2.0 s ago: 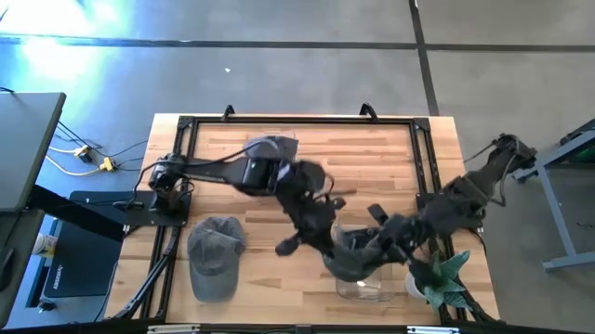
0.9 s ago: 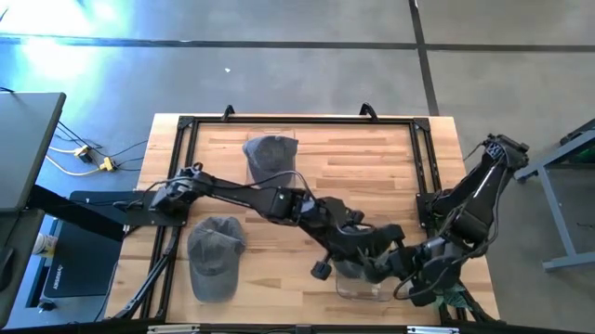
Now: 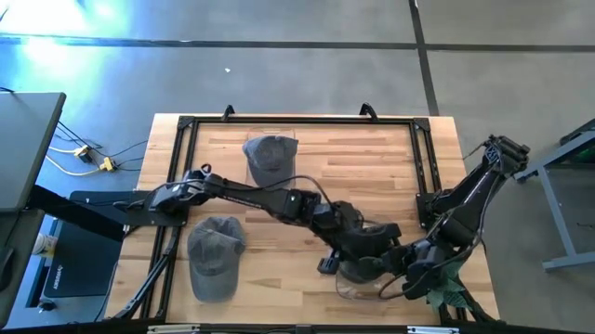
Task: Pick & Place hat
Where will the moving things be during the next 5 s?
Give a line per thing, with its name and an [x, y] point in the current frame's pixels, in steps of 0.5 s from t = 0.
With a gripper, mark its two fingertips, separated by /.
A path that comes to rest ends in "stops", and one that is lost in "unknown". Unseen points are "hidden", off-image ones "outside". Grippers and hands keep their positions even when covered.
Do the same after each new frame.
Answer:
robot's left gripper: [361, 251]/[358, 261] [342, 244]/[341, 255] [331, 266]/[330, 272] [350, 273]/[350, 274] [360, 251]/[360, 251] [342, 257]/[342, 258] [348, 240]/[348, 241] [272, 259]/[273, 259] [223, 235]/[229, 249] [197, 226]/[205, 239] [211, 240]/[211, 244]
robot's right gripper: [378, 269]/[378, 268] [380, 261]/[378, 253] [385, 255]/[383, 242] [404, 282]/[398, 272] [405, 274]/[401, 265] [396, 264]/[393, 255] [409, 256]/[404, 247] [396, 241]/[392, 232] [374, 232]/[371, 222] [337, 235]/[334, 225] [317, 235]/[315, 227]

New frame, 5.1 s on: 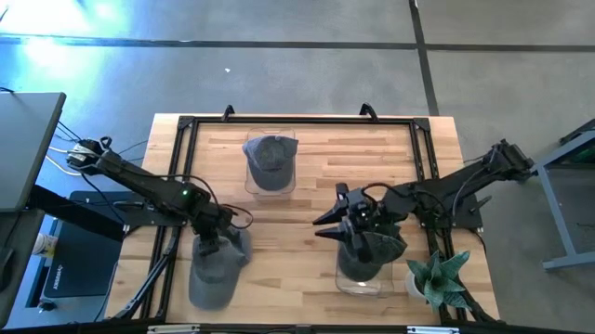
gray cap: [218, 266] [255, 227] [269, 225] [280, 235] [291, 245] [299, 253] [298, 252] [296, 250] [294, 246] stops
robot's left gripper: [212, 242]/[212, 243] [238, 232]/[238, 232] [255, 220]/[255, 220] [259, 218]/[259, 218] [256, 234]/[256, 235] [290, 229]/[276, 249] [276, 267]/[255, 277] [278, 253]/[271, 259] [283, 247]/[282, 248] [288, 239]/[288, 240] [286, 241]/[285, 241]
robot's right gripper: [316, 234]/[314, 225] [310, 220]/[308, 210] [286, 223]/[283, 200] [280, 236]/[275, 218] [295, 251]/[295, 250] [302, 250]/[302, 249] [311, 245]/[310, 245] [315, 247]/[315, 246] [313, 243]/[307, 234] [293, 240]/[287, 223] [302, 245]/[294, 230]

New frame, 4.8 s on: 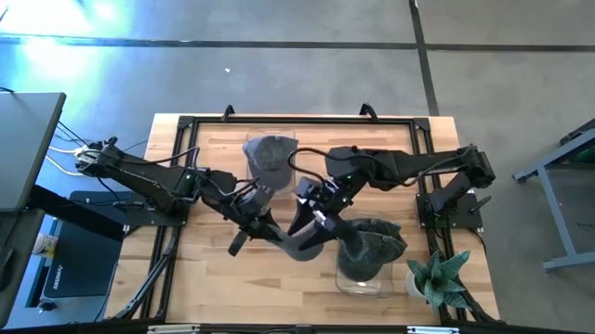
gray cap: [296, 241] [285, 250] [292, 251] [295, 252] [296, 252] [293, 251] [285, 251] [288, 233] [274, 185] [272, 176] [272, 176]
robot's left gripper: [286, 240]/[286, 241] [284, 242]/[284, 243] [276, 247]/[276, 247] [276, 255]/[264, 266] [268, 261]/[260, 267] [265, 258]/[264, 258] [264, 251]/[264, 251] [266, 242]/[266, 242] [264, 184]/[264, 184] [258, 167]/[258, 167] [262, 173]/[262, 173]
robot's right gripper: [303, 249]/[292, 236] [305, 250]/[295, 233] [309, 256]/[307, 255] [309, 247]/[308, 247] [322, 252]/[322, 252] [319, 248]/[318, 247] [313, 250]/[304, 239] [299, 234]/[297, 232] [283, 180]/[283, 179] [279, 171]/[279, 169] [283, 171]/[283, 169]

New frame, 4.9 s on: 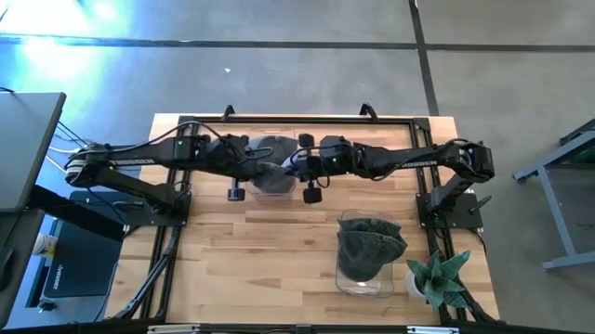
robot's left gripper: [260, 173]/[260, 173] [261, 170]/[261, 171] [258, 145]/[261, 150] [254, 148]/[256, 153] [248, 178]/[248, 181] [259, 191]/[259, 191] [259, 190]/[259, 190] [259, 195]/[259, 195] [258, 194]/[258, 194] [261, 195]/[261, 195] [264, 185]/[264, 185]
robot's right gripper: [282, 172]/[281, 171] [286, 163]/[286, 159] [287, 160]/[288, 152] [294, 175]/[297, 165] [277, 168]/[278, 161] [269, 172]/[268, 169] [267, 173]/[266, 171] [270, 179]/[267, 169] [276, 137]/[280, 129] [285, 129]/[286, 127] [277, 143]/[277, 142]

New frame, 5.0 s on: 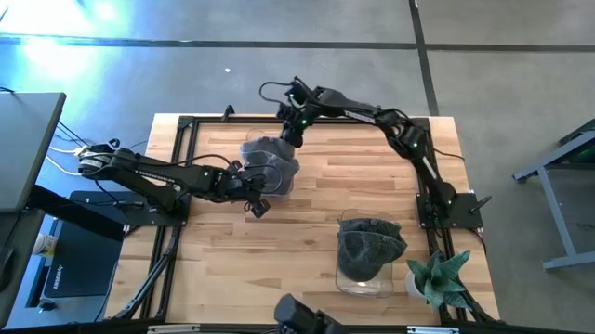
robot's left gripper: [264, 185]/[264, 185] [275, 189]/[275, 189] [277, 187]/[277, 187] [278, 179]/[278, 179] [271, 173]/[271, 173] [274, 179]/[274, 179] [277, 161]/[277, 161] [288, 186]/[288, 186] [288, 205]/[288, 205] [294, 201]/[294, 201] [295, 199]/[295, 199]
robot's right gripper: [277, 143]/[277, 142] [274, 142]/[274, 142] [279, 163]/[279, 163] [279, 161]/[278, 160] [282, 131]/[283, 123] [314, 138]/[313, 129] [342, 163]/[342, 155] [358, 193]/[356, 186] [372, 189]/[372, 188] [377, 199]/[377, 199] [373, 193]/[373, 193]

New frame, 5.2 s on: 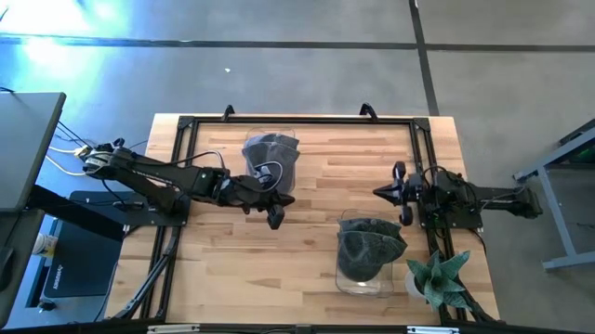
robot's left gripper: [295, 199]/[295, 199] [284, 205]/[284, 205] [254, 191]/[254, 191] [244, 187]/[244, 187] [237, 184]/[237, 184] [236, 196]/[236, 196] stops

